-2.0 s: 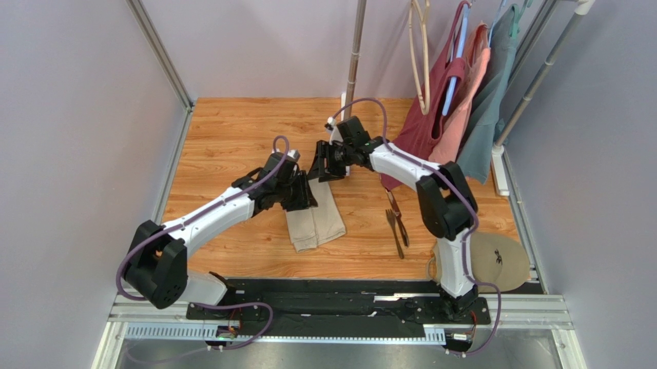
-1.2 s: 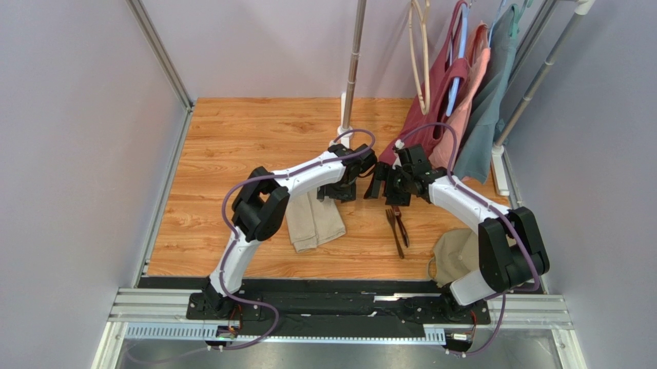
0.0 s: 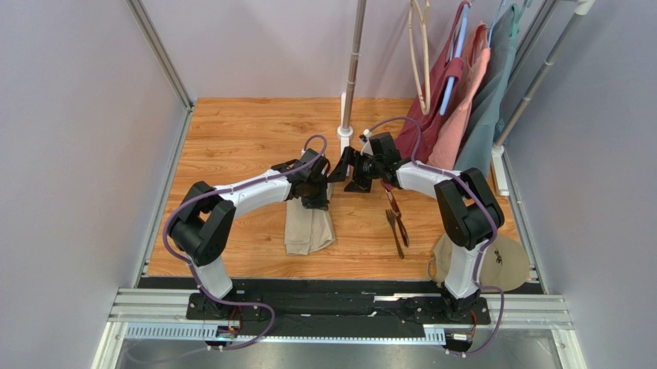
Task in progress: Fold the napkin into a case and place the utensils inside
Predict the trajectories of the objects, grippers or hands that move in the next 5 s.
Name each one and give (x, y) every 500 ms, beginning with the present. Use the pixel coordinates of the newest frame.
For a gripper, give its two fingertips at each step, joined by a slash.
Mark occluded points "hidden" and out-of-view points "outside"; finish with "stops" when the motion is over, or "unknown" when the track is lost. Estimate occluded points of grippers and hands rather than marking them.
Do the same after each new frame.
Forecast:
beige cloth napkin: (309, 219) (311, 219) (313, 219) (317, 219) (323, 220) (329, 218) (328, 218) (326, 219) (326, 221) (328, 223) (330, 223)
robot's left gripper: (327, 207)/(327, 207) (329, 207)/(329, 207) (331, 208)/(331, 208) (321, 211)/(332, 210) (322, 212)/(347, 215) (325, 206)/(350, 209) (335, 207)/(357, 215) (341, 216)/(347, 218) stops
robot's right gripper: (328, 180)/(344, 188) (319, 189)/(335, 197) (319, 186)/(327, 189) (328, 189)/(328, 189) (337, 191)/(337, 191) (344, 191)/(344, 191) (342, 195)/(342, 195) (342, 194)/(343, 194) (336, 186)/(356, 191) (341, 185)/(362, 189) (330, 185)/(354, 190)

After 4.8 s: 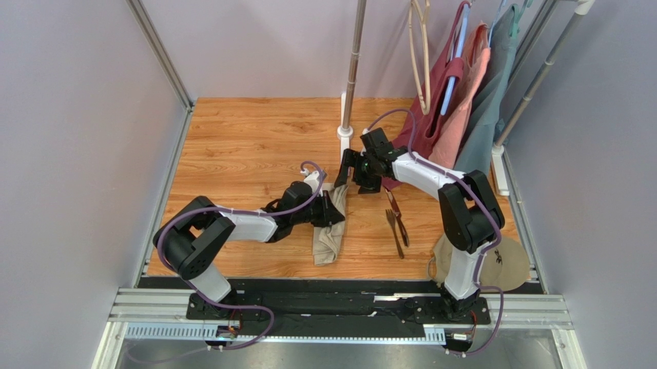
beige cloth napkin: (330, 223) (332, 223) (335, 222) (341, 221) (343, 220) stops
robot's left gripper: (344, 218)/(344, 218) (347, 214)/(347, 214) (341, 215)/(349, 215) (319, 201)/(319, 201) (328, 208)/(328, 208) (329, 208)/(329, 208) (329, 208)/(329, 208) (331, 210)/(331, 210) (326, 200)/(327, 200) (338, 198)/(338, 198) (348, 194)/(348, 194)
robot's right gripper: (335, 186)/(357, 192) (333, 192)/(353, 195) (346, 197)/(346, 197) (351, 196)/(351, 196) (343, 194)/(343, 194) (338, 199)/(345, 198) (330, 199)/(344, 199) (330, 203)/(352, 203) (336, 205)/(355, 206) (348, 204)/(349, 204) (347, 203)/(348, 203)

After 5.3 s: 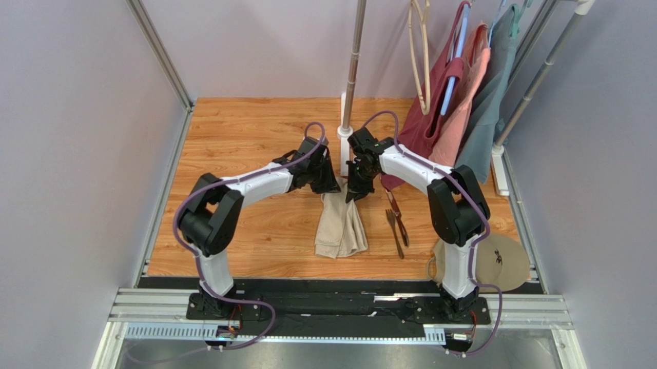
beige cloth napkin: (340, 221) (339, 220) (339, 221) (338, 222) (336, 222) (330, 220) (326, 217) (321, 215) stops
robot's left gripper: (340, 191)/(340, 191) (334, 204)/(334, 204) (337, 206)/(350, 207) (344, 206)/(360, 208) (350, 210)/(353, 210) (341, 215)/(341, 215) (338, 212)/(338, 212) (333, 208)/(333, 208) (333, 210)/(333, 210) (334, 211)/(334, 211) (325, 206)/(330, 205)
robot's right gripper: (348, 202)/(348, 202) (348, 201)/(348, 201) (349, 202)/(349, 202) (349, 202)/(349, 202) (348, 200)/(351, 202) (344, 189)/(362, 196) (338, 181)/(358, 182) (339, 184)/(359, 188) (324, 186)/(343, 193) (330, 196)/(339, 201) (336, 199)/(336, 199)

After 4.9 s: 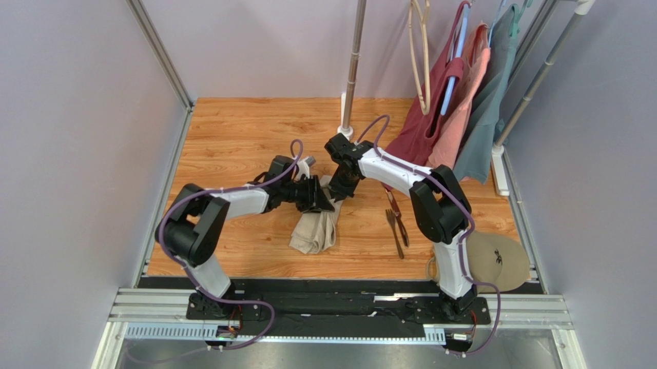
beige cloth napkin: (317, 218) (319, 217) (331, 223) (347, 230) (352, 232) (350, 233) (347, 235) (341, 236) stops
robot's left gripper: (330, 211)/(334, 209) (313, 203)/(317, 202) (326, 213)/(329, 213) (336, 224)/(338, 223) (343, 215)/(344, 214) (346, 218)/(347, 218) (346, 219)/(346, 219) (323, 220)/(336, 218) (315, 221)/(336, 220) (323, 221)/(342, 220) (331, 222)/(336, 222)
robot's right gripper: (335, 199)/(335, 199) (338, 200)/(338, 200) (344, 206)/(344, 206) (354, 207)/(354, 207) (356, 207)/(356, 207) (350, 208)/(350, 208) (344, 211)/(344, 211) (340, 213)/(340, 213) (335, 213)/(335, 213) (334, 213)/(334, 213) (326, 206)/(337, 212)

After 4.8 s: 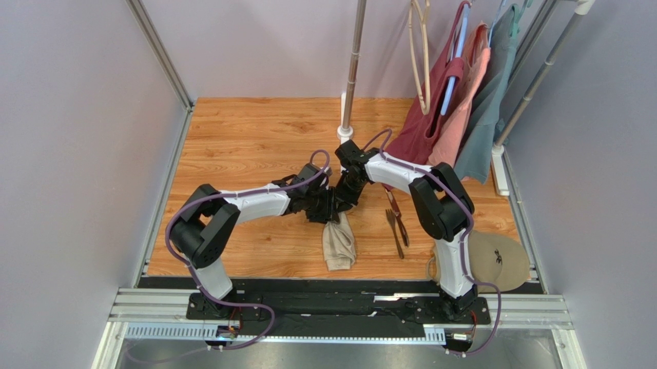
robot's left gripper: (330, 222)/(339, 221) (333, 222)/(336, 221) (333, 223)/(333, 223) (334, 224)/(334, 224) (328, 215)/(328, 215) (339, 219)/(339, 219) (323, 202)/(338, 201) (326, 187)/(344, 188) (329, 191)/(340, 191) (335, 193)/(335, 193) (331, 192)/(331, 192)
robot's right gripper: (330, 210)/(335, 213) (333, 201)/(351, 211) (338, 221)/(346, 222) (331, 241)/(331, 241) (334, 249)/(334, 249) (335, 247)/(336, 248) (338, 244)/(338, 245) (338, 243)/(338, 243) (338, 247)/(338, 247) (338, 248)/(338, 248) (334, 208)/(343, 206)

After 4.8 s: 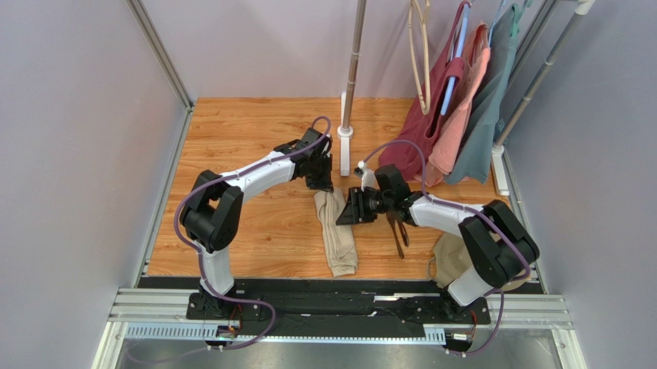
beige cloth napkin: (336, 232) (338, 240) (339, 242) (339, 243) (338, 245) (338, 244) (340, 248) (341, 250) (342, 251) (348, 253) (348, 253)
robot's left gripper: (332, 190)/(332, 190) (330, 198)/(330, 198) (331, 200)/(331, 200) (330, 201)/(330, 201) (329, 202)/(329, 202) (319, 203)/(325, 200) (314, 212)/(314, 212) (320, 219)/(323, 219) (318, 220)/(322, 221) (322, 219)/(322, 219) (322, 215)/(322, 215)
robot's right gripper: (336, 223)/(344, 222) (328, 207)/(338, 203) (325, 205)/(331, 202) (323, 206)/(330, 203) (326, 210)/(329, 208) (328, 210)/(328, 210) (329, 214)/(329, 214) (328, 213)/(328, 213) (327, 216)/(327, 216) (330, 223)/(330, 223) (328, 227)/(328, 227)

